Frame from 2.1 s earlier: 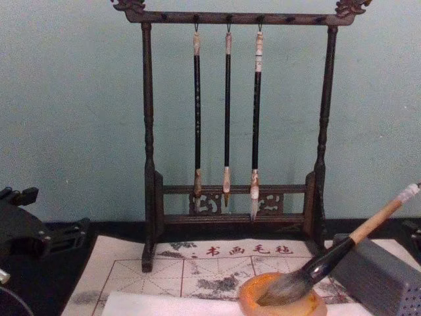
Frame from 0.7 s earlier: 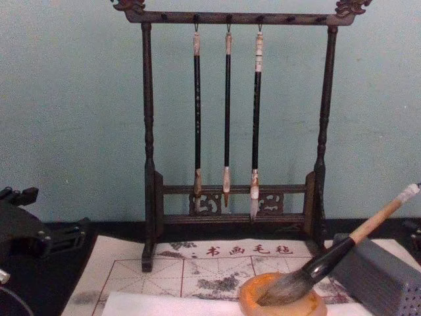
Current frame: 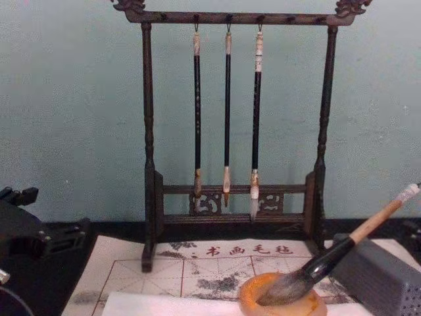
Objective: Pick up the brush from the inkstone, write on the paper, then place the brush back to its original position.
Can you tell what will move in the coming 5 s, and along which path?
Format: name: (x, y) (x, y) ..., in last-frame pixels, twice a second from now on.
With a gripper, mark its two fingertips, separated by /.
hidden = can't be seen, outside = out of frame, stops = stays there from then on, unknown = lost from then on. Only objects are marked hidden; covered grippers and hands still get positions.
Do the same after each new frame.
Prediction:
right gripper: (405, 224)/(416, 240) (405, 224)/(416, 240) (410, 228)/(419, 242) (404, 220)/(420, 234) (387, 204)/(419, 218) (372, 193)/(414, 206) (362, 190)/(402, 202) (354, 190)/(393, 202) (352, 189)/(392, 201) (353, 186)/(394, 199) (354, 185)/(394, 198)

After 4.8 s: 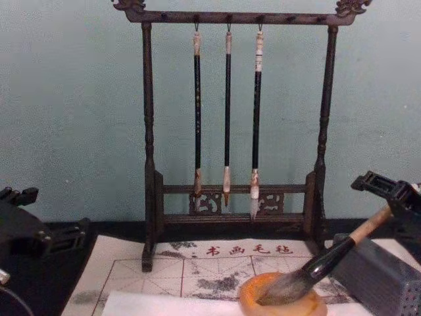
large calligraphy brush: (337, 250) (337, 250) (337, 250) (337, 250) (337, 247) (337, 240) (341, 215) (351, 184) (372, 180) (390, 194) (396, 219)
right gripper: (354, 184)/(394, 197) (354, 187)/(394, 200) (355, 187)/(394, 199) (360, 195)/(393, 201) (365, 200)/(384, 203) (366, 195)/(380, 196) (368, 166)/(381, 168) (374, 128)/(387, 131) (395, 112)/(405, 117) (413, 118)/(420, 124) (413, 141)/(420, 146)

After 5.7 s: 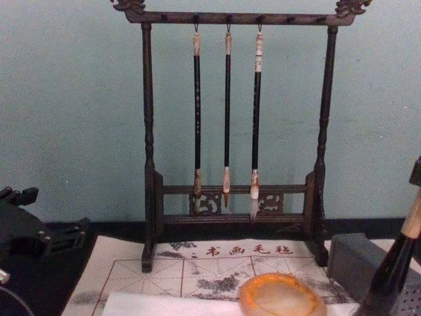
large calligraphy brush: (403, 253) (399, 261) (396, 266) (392, 270) (391, 272) (390, 275) (401, 278) (414, 276) (420, 276) hidden hidden
right gripper: (413, 172)/(420, 178) (408, 182)/(418, 188) (403, 190)/(414, 195) (400, 196)/(411, 201) (398, 200)/(409, 205) (396, 203)/(407, 209) (406, 207)/(417, 212) (418, 207)/(420, 213) outside outside outside

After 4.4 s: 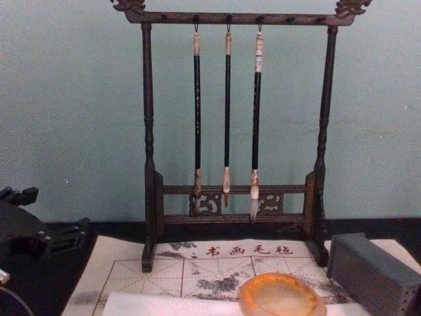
large calligraphy brush: hidden hidden hidden hidden (407, 169) (388, 162) (367, 171) (355, 195) (347, 209) (343, 217) (341, 224)
right gripper: outside outside outside outside outside (403, 94)/(414, 99) (394, 113)/(406, 117) (380, 144)/(394, 147) (373, 162)/(387, 165) (370, 172)/(384, 174) (368, 180)/(383, 181)

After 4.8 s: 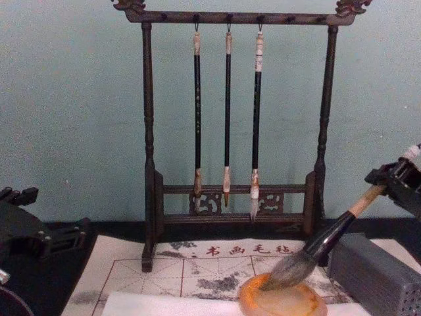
large calligraphy brush: (341, 223) (340, 227) (341, 233) (341, 240) (340, 244) (340, 244) (339, 248) stops
right gripper: (368, 177)/(383, 179) (368, 184)/(383, 185) (370, 191)/(385, 192) (370, 197)/(385, 197) (369, 201)/(384, 202) (369, 202)/(384, 203) (364, 196)/(391, 199) (358, 187)/(393, 197) (369, 188)/(405, 198) (381, 189)/(416, 200) (387, 197)/(420, 210)

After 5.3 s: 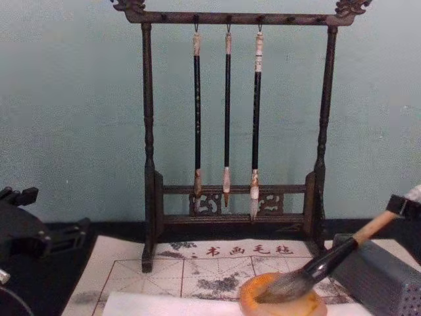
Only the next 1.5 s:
right gripper: (389, 205)/(420, 219) (372, 233)/(397, 244) (378, 246)/(391, 257) (378, 246)/(391, 257)

